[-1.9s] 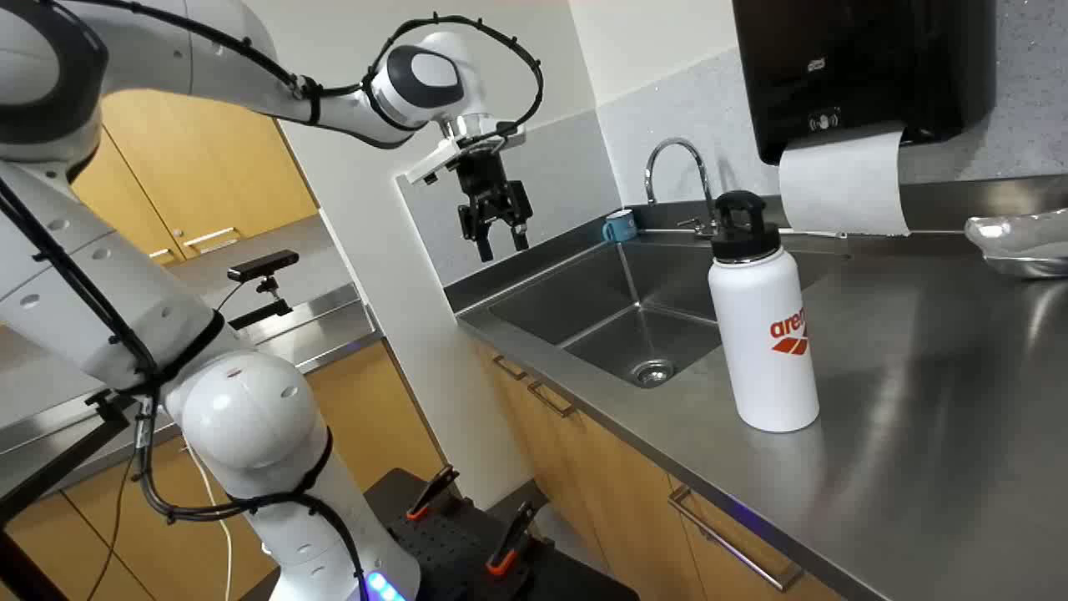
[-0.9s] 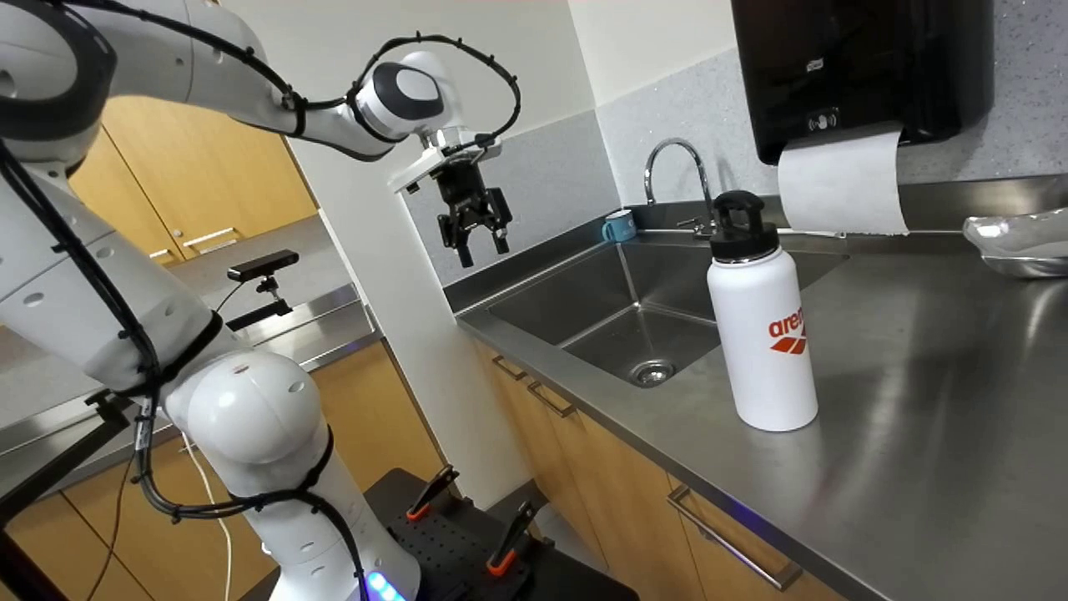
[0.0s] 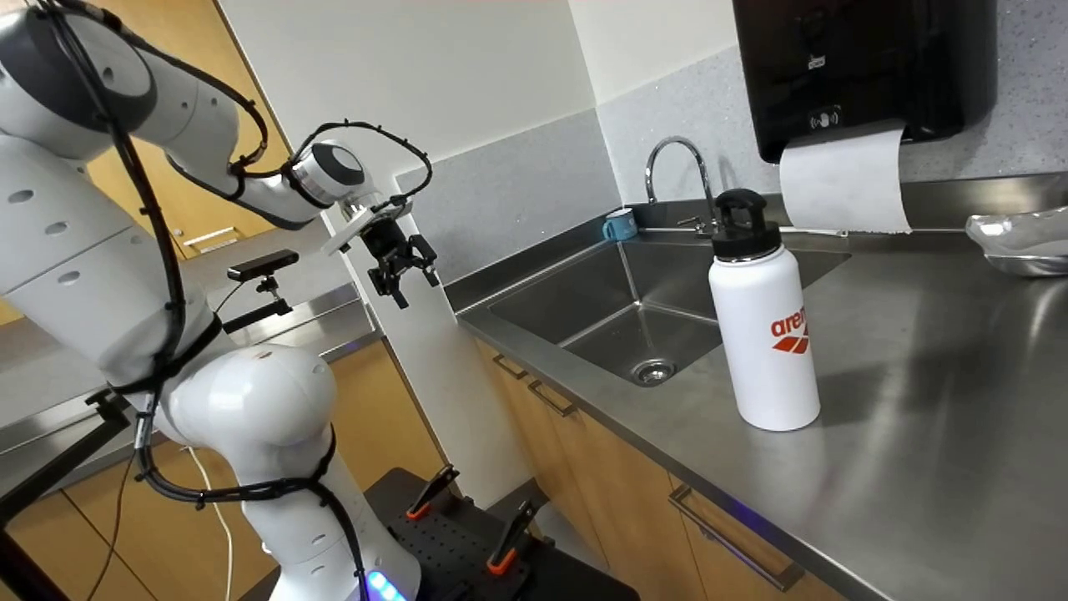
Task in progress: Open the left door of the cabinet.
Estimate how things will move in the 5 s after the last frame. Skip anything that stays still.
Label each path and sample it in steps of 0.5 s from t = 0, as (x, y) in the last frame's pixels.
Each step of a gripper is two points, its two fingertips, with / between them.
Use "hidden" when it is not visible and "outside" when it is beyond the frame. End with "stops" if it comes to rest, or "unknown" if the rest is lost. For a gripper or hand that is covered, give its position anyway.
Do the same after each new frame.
gripper: (436, 287)/(407, 307) (439, 292)/(412, 315) (436, 335)/(418, 361) (445, 352)/(431, 376) (446, 351)/(441, 379) (454, 365)/(457, 392) (459, 359)/(465, 386) (462, 354)/(469, 383) (478, 357)/(486, 387) (489, 358)/(499, 387) (492, 357)/(502, 384)

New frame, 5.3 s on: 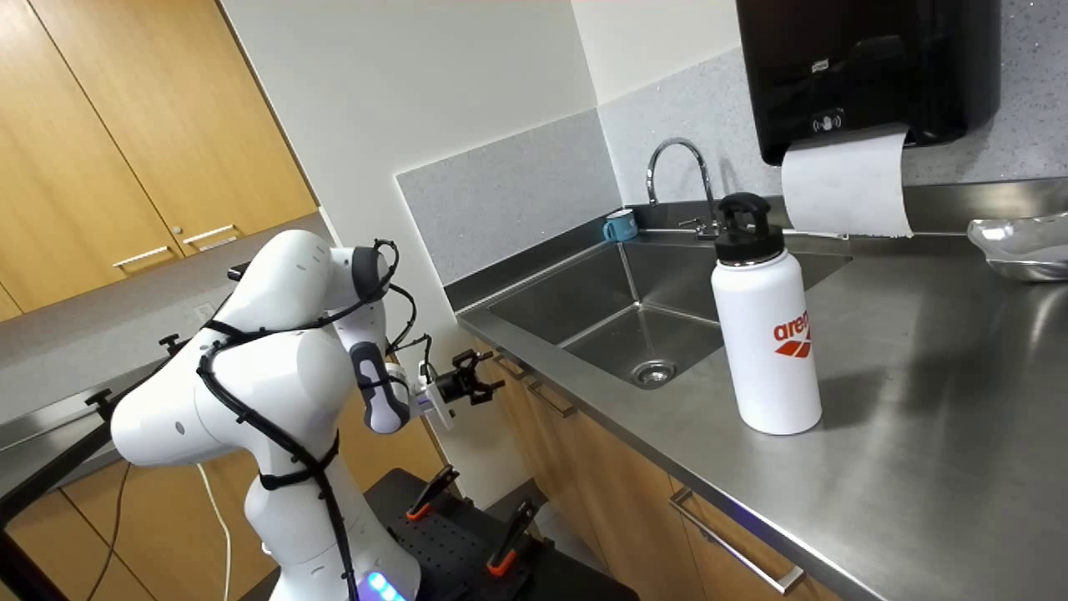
wooden cabinet door with metal handle: (531, 434) (531, 434) (531, 434) (523, 437) (516, 441) (492, 446) (471, 447) (464, 447) (459, 447) stops
gripper: (493, 355)/(504, 382) (502, 356)/(508, 370) (506, 363)/(508, 367) (500, 366)/(501, 370) (478, 376)/(480, 379) (451, 385)/(452, 389) (422, 390)/(424, 394) (412, 374)/(417, 390) (398, 371)/(396, 395) (396, 370)/(388, 395) (391, 361)/(378, 385)

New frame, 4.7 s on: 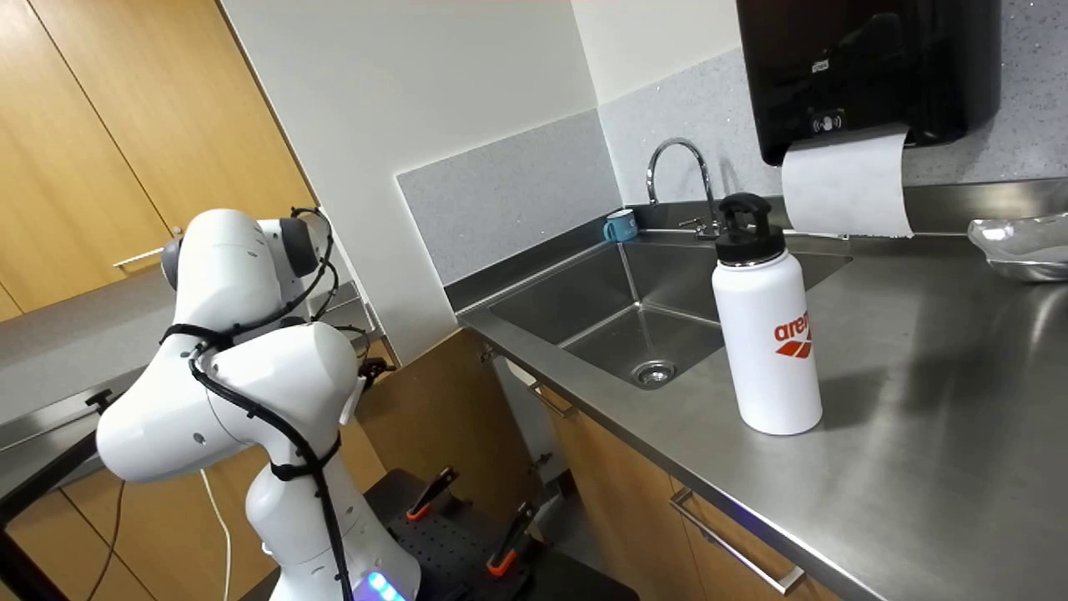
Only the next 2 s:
gripper: (394, 369)/(384, 395) (387, 356)/(373, 379) (369, 332)/(355, 354) (379, 313)/(367, 341) (378, 316)/(364, 343)

